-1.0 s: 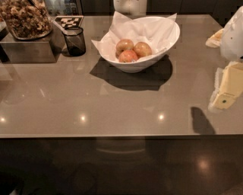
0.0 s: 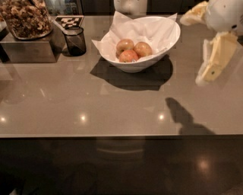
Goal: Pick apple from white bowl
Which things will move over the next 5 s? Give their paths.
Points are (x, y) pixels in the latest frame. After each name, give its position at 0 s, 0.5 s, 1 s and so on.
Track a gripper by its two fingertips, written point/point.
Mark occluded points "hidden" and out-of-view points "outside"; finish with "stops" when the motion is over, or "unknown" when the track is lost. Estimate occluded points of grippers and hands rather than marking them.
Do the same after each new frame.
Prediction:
robot gripper: (200, 83)/(182, 22) (190, 61)/(169, 2) (187, 55)/(167, 0) (181, 49)/(163, 0) (175, 38)/(159, 0) (166, 32)/(155, 3) (158, 24)/(155, 12) (148, 35)/(145, 23) (143, 43)/(139, 30) (142, 45)/(138, 25) (140, 46)/(137, 27)

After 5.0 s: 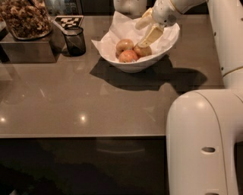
red-yellow apple: (142, 51) (142, 51) (142, 51) (142, 51) (142, 51) (142, 50) (142, 50) (141, 49) (140, 48) (140, 44) (143, 34)
robot gripper: (140, 46)/(137, 27) (141, 49)/(137, 32) (142, 55)/(139, 36) (141, 57)/(138, 38) (140, 58)/(138, 39) (139, 59)/(137, 41) (139, 60)/(135, 43) (137, 60)/(134, 44) (136, 60)/(133, 45) (137, 56)/(134, 41) (138, 47)/(136, 30)

